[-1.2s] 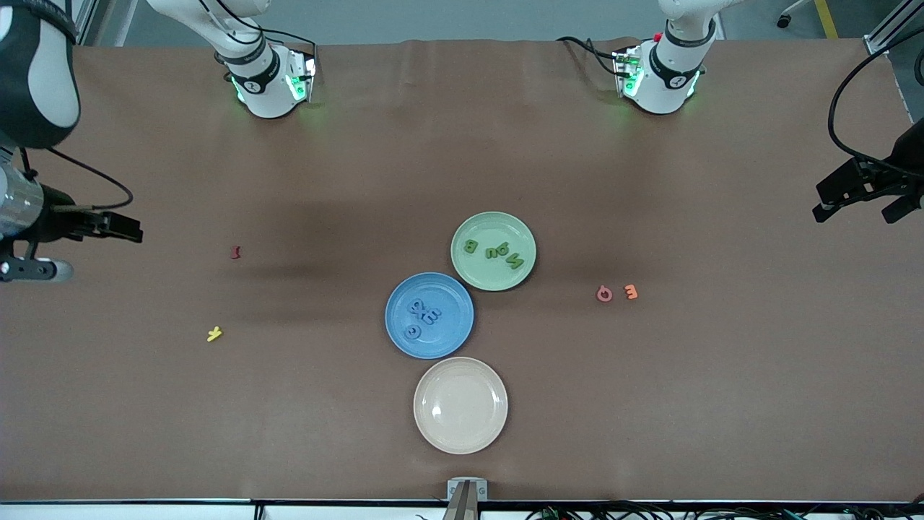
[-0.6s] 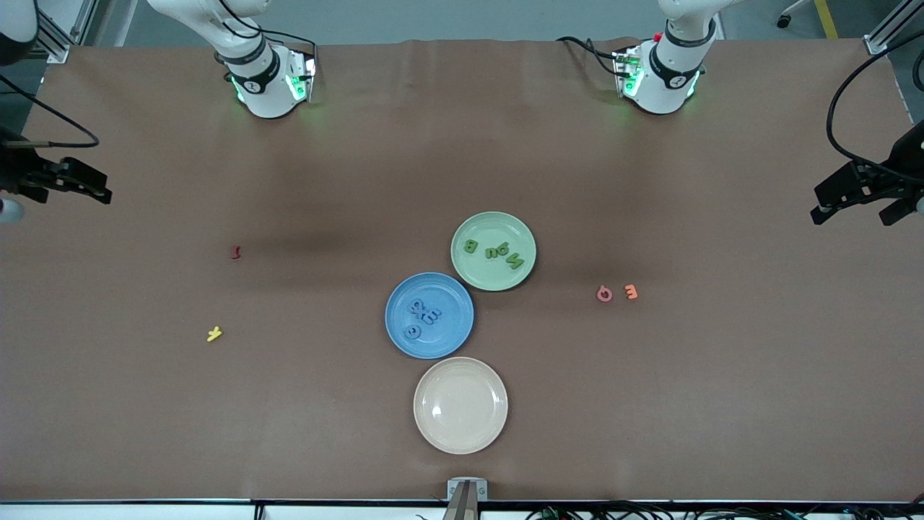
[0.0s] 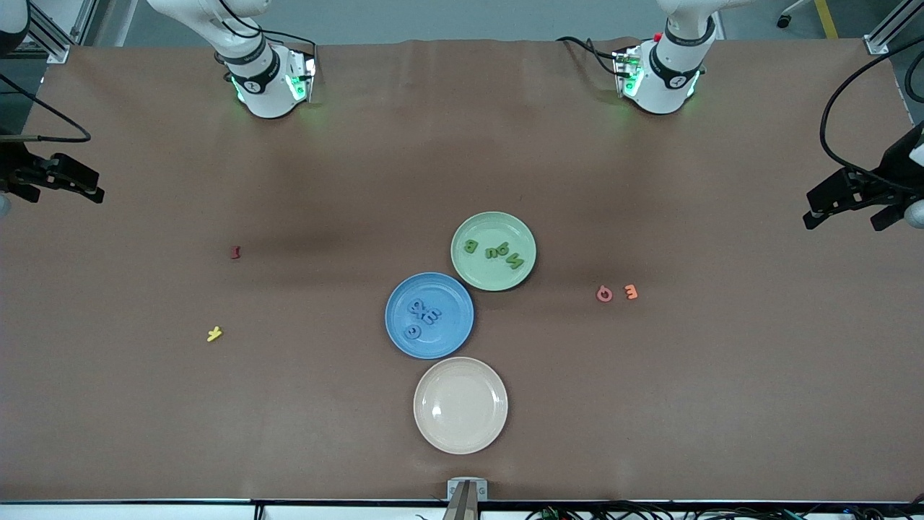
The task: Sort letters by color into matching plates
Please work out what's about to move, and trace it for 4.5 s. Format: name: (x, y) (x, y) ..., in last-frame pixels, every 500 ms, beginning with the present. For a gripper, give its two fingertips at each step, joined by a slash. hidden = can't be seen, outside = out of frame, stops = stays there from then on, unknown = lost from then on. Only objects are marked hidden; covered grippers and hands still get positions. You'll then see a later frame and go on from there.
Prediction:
robot's left gripper: (808, 225)/(871, 226) (807, 225)/(870, 226) (806, 225)/(869, 226) (804, 225)/(866, 226) (804, 225)/(867, 226) (808, 225)/(872, 226) (814, 224)/(878, 225) (813, 224)/(877, 224) (801, 211)/(863, 212) (798, 209)/(860, 211)
robot's right gripper: (41, 197)/(100, 198) (39, 188)/(98, 188) (30, 176)/(90, 177) stops

